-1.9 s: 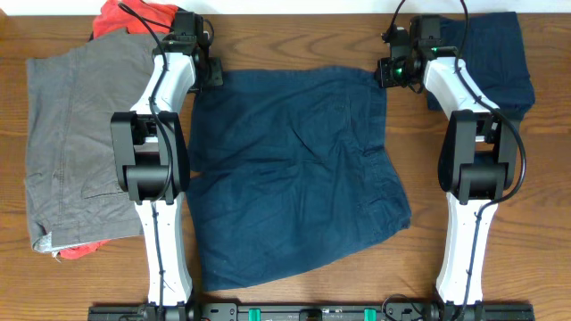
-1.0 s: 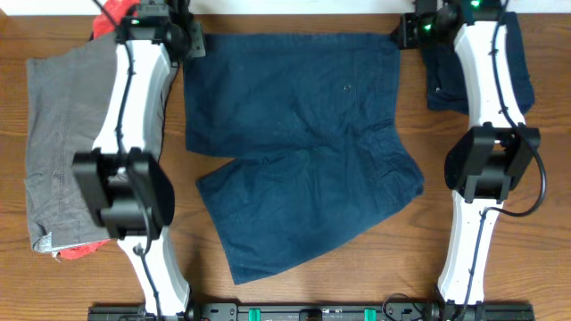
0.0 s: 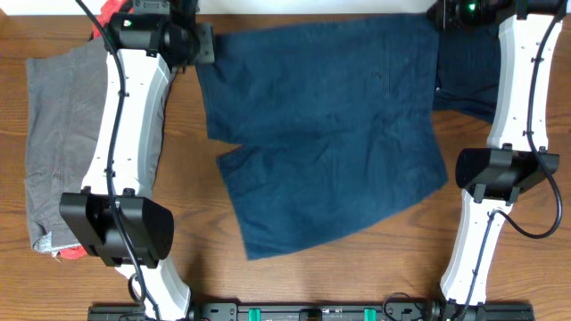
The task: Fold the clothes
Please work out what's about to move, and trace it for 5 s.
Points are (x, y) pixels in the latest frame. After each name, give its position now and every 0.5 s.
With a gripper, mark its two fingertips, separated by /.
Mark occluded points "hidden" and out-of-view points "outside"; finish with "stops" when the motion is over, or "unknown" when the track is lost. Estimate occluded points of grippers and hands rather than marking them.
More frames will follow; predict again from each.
navy blue shorts: (325, 128) (307, 86) (319, 111) (325, 120) (330, 128) (331, 131) stops
robot's left gripper: (200, 41)/(201, 41) (183, 15)/(184, 15) (212, 86)/(213, 86) (242, 146)/(242, 146) (250, 167)/(251, 167) (260, 176)/(261, 177) (251, 189)/(290, 201) (252, 167)/(293, 178) (237, 169)/(276, 171) (238, 176)/(276, 178) (242, 171)/(273, 172)
robot's right gripper: (430, 8)/(430, 8) outside (428, 27)/(428, 27) (427, 64)/(427, 64) (429, 86)/(429, 86) (430, 86)/(430, 86) (419, 86)/(440, 87) (402, 84)/(424, 84) (382, 87)/(407, 83) stops

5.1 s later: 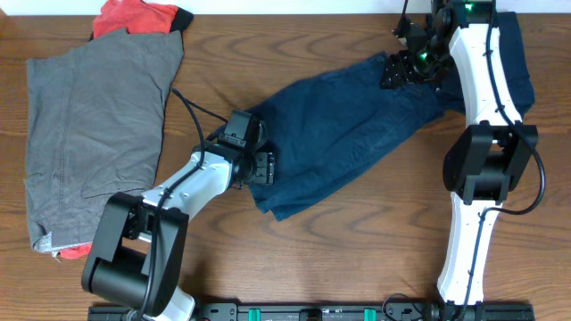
navy blue shorts: (331, 134) (321, 135) (306, 130) (299, 128) stops
robot's left gripper: (243, 169)/(271, 171) (225, 161)/(226, 160) (205, 137)/(206, 137) (199, 122)/(200, 122) (178, 123)/(215, 126) (196, 133)/(231, 132) (200, 143)/(231, 141) (204, 143)/(223, 142) (209, 132)/(219, 132) (211, 141)/(220, 141) (211, 141)/(220, 140)
robot's right gripper: (382, 85)/(407, 82) (382, 85)/(407, 82) (376, 97)/(393, 95) (365, 102)/(380, 100) (371, 88)/(388, 86) (377, 87)/(397, 86) (398, 85)/(419, 85) (398, 85)/(420, 85) (398, 85)/(420, 85) (396, 86)/(418, 86) (385, 108)/(407, 107)

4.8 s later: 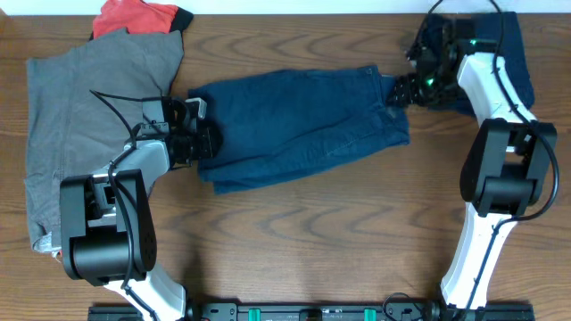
navy blue shorts: (298, 128) (298, 128) (300, 129) (319, 126) (280, 125) (266, 124) (259, 123) (253, 122) (249, 120) (249, 120) (254, 119)
robot's left gripper: (211, 141)/(220, 140) (211, 141)/(220, 140) (213, 141)/(220, 141) (222, 145)/(227, 145) (228, 145)/(231, 145) (226, 144)/(236, 144) (204, 147)/(236, 141) (188, 135)/(224, 129) (165, 139)/(202, 127) (168, 143)/(204, 131) (171, 148)/(206, 135)
robot's right gripper: (389, 101)/(411, 100) (377, 109)/(394, 109) (386, 119)/(386, 119) (404, 101)/(404, 101) (297, 96)/(297, 96) (253, 119)/(253, 119) (254, 122)/(254, 122) (246, 114)/(246, 114) (212, 140)/(239, 122) (277, 129)/(278, 128) (295, 137)/(295, 137)

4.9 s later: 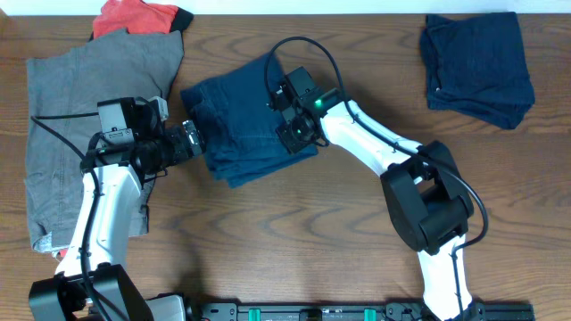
navy blue shorts: (249, 120) (273, 116) (298, 111) (308, 109) (308, 109) (308, 107) (323, 96) (344, 67) (412, 24) (466, 13) (464, 21)
robot's left gripper: (171, 148)/(206, 135) (171, 148)/(206, 135) (166, 141)/(202, 129) (144, 139)/(181, 125) (144, 140)/(181, 125) (147, 144)/(183, 129) stops
robot's right gripper: (290, 139)/(290, 139) (339, 106)/(341, 105) (322, 100)/(342, 83) (285, 161)/(303, 126) (290, 167)/(305, 135) (293, 152)/(302, 135) (309, 127)/(309, 126) (344, 66)/(344, 66) (428, 7)/(428, 6) outside outside

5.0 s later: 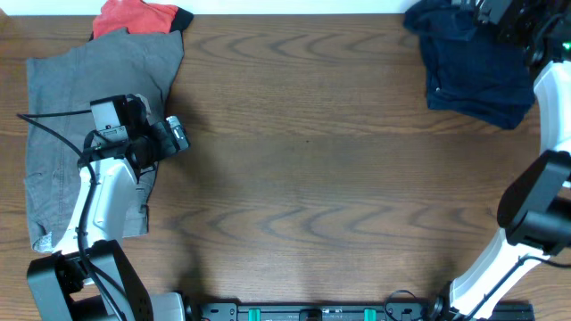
navy blue shorts: (464, 21) (467, 29) (469, 36) (471, 55) (471, 66) stops
robot's right gripper: outside outside (514, 0)/outside (485, 76)/(507, 47) (459, 95)/(487, 68) (478, 57)/(519, 36) (457, 93)/(491, 83) (533, 15)/outside outside (522, 105)/outside (431, 164)/(489, 155)

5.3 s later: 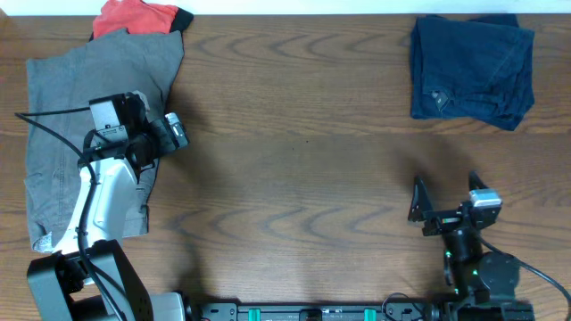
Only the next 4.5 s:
robot's left gripper: (147, 141)/(183, 126) (147, 141)/(183, 126) (147, 141)/(183, 126) (147, 141)/(183, 126) (140, 144)/(186, 139) (151, 170)/(201, 175) (151, 171)/(204, 179) (157, 168)/(208, 176) (166, 175)/(214, 183) (165, 176)/(213, 184)

